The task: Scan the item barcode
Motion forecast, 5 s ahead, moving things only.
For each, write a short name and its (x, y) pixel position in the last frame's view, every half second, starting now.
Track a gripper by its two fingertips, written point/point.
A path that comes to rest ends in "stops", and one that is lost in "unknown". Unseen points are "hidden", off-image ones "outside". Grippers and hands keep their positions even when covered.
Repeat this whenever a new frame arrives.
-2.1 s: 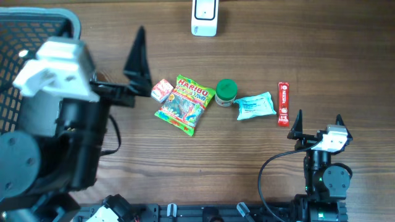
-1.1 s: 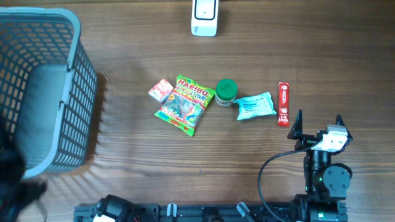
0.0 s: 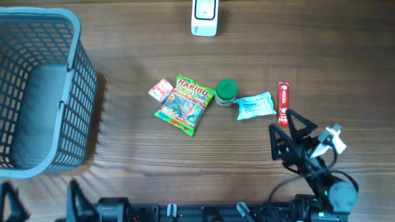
green-lidded jar: (226, 93) (226, 93) (226, 93) (226, 93) (226, 93) (226, 94) (230, 76) (238, 46) (246, 16) hidden hidden
robot's left gripper: (8, 178)/(71, 176) (93, 118)/(133, 124) (123, 119)/(155, 129) (127, 122)/(157, 131) stops
robot's right gripper: (271, 125)/(287, 111) (268, 112)/(291, 113) (209, 86)/(240, 88) (214, 80)/(239, 99) (213, 88)/(234, 106) (216, 95)/(232, 105) (236, 100)/(257, 107) (247, 105)/(268, 111) (235, 21)/(257, 27) (201, 1)/(221, 3) (198, 20)/(216, 20)

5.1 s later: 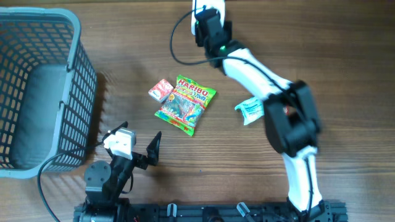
teal wipes packet: (257, 107) (257, 107) (257, 107) (257, 107) (256, 109) (252, 116) (246, 126) (237, 103) (228, 80) (216, 53) (202, 22)
robot's right gripper: (203, 23)/(223, 22) (383, 51)/(394, 71) outside (292, 39)/(322, 58) (247, 100)/(269, 117) (254, 106)/(263, 116) (246, 132)/(247, 132) (226, 91)/(226, 92) (231, 91)/(231, 91) (211, 47)/(211, 48) (200, 14)/(200, 15)

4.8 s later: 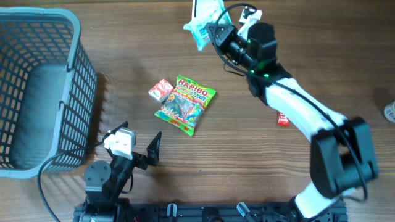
teal wipes packet: (206, 25) (196, 18) (244, 40) (320, 71) (365, 90) stops
red Nescafe stick: (283, 104) (283, 104) (283, 104) (283, 104) (283, 104) (283, 104) (276, 101) (257, 95) (238, 90) (220, 75) (207, 23)
robot's right gripper: (208, 26)/(209, 26) (196, 11)/(196, 12) (279, 9)/(280, 10) (374, 76)/(376, 78) (307, 56)/(338, 74) (271, 94)/(296, 101) (276, 99)/(276, 99) (236, 114)/(237, 114) (222, 87)/(222, 87) (221, 84)/(222, 84) (208, 9)/(209, 9)

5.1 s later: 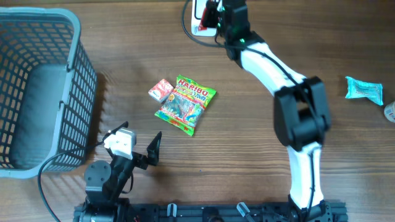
red Nescafe stick: (205, 16) (216, 7) (310, 40) (376, 78) stops
green Haribo bag: (185, 105) (185, 105) (185, 105) (185, 105) (184, 105) (185, 107) (221, 118) (234, 122) (231, 122) (226, 121) (206, 106)
robot's right gripper: (207, 1)/(208, 1) outside (375, 36)/(375, 36) (331, 17)/(350, 41) (183, 92)/(209, 103) (185, 105)/(191, 108) (198, 106)/(198, 107) (229, 113)/(258, 106) (227, 144)/(243, 121) (225, 124)/(229, 119) (186, 141)/(186, 140)

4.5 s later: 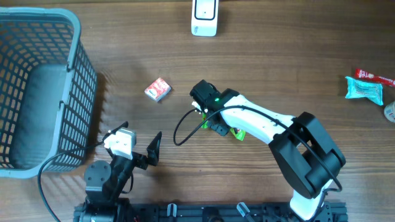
teal wipes packet: (365, 90) (365, 90) (365, 90) (365, 90) (365, 90) (365, 90) (365, 91) (372, 97) (373, 100) stops
red Nescafe stick: (376, 78) (376, 78) (376, 78) (376, 78) (376, 78) (376, 78) (376, 78) (381, 83) (383, 86) stops
green Haribo bag: (226, 121) (205, 105) (192, 93) (197, 85) (210, 63) (193, 27) (225, 42) (358, 64) (361, 66) (364, 68) (364, 68)
small red-and-white tissue pack: (157, 89) (157, 89) (157, 89) (157, 89) (157, 89) (157, 89) (157, 89) (157, 89) (157, 89) (157, 90) (165, 87)
robot's right gripper: (227, 121)/(228, 120) (184, 138)/(184, 137) (192, 103)/(192, 101) (189, 96)/(189, 95) (208, 66)/(209, 66) (190, 21)/(191, 21) (227, 31)/(228, 32) (356, 58)/(362, 63) (270, 10)/(298, 18) (152, 86)/(170, 75) (161, 88)/(162, 87)

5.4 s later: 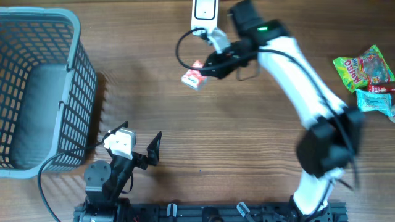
small red-and-white tissue pack: (196, 75) (209, 70) (208, 64) (213, 7) (223, 12) (217, 14) hidden (318, 65) stops
robot's right gripper: (203, 71)/(204, 71) (215, 47)/(215, 45) (201, 48)/(201, 46) (221, 4)/(222, 3) (217, 10)/(217, 9) (209, 12)/(208, 11) outside (340, 49)/(342, 48) (330, 23)/(364, 30) (363, 78)/outside (312, 127)/(369, 114)

